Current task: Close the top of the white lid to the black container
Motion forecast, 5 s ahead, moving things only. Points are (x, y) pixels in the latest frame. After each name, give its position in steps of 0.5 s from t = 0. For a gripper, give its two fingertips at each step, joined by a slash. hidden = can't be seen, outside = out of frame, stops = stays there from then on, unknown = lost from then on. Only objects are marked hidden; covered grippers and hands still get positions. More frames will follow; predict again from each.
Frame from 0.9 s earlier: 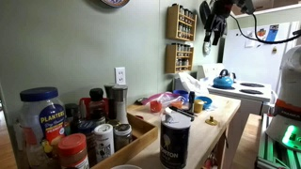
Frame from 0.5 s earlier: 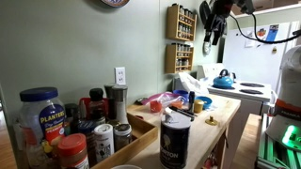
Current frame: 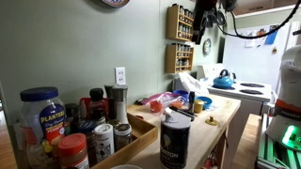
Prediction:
gripper: (196, 45)/(193, 43) (170, 55)/(172, 53) (161, 61)/(163, 60) (159, 73)/(167, 76) (158, 95)/(163, 98) (159, 107)/(159, 107) (163, 110)/(163, 110) (163, 111)/(163, 111) (165, 111)/(165, 111) stops

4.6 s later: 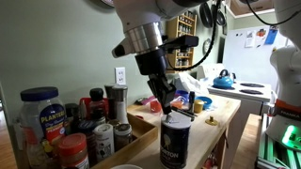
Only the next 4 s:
gripper: (166, 111)/(167, 111) (167, 112)/(167, 112) (170, 114)/(171, 114) (173, 116)/(173, 116) (175, 118)/(175, 118) (169, 107)/(174, 111) (166, 92)/(169, 100) (174, 84)/(169, 90) (179, 72)/(166, 72)

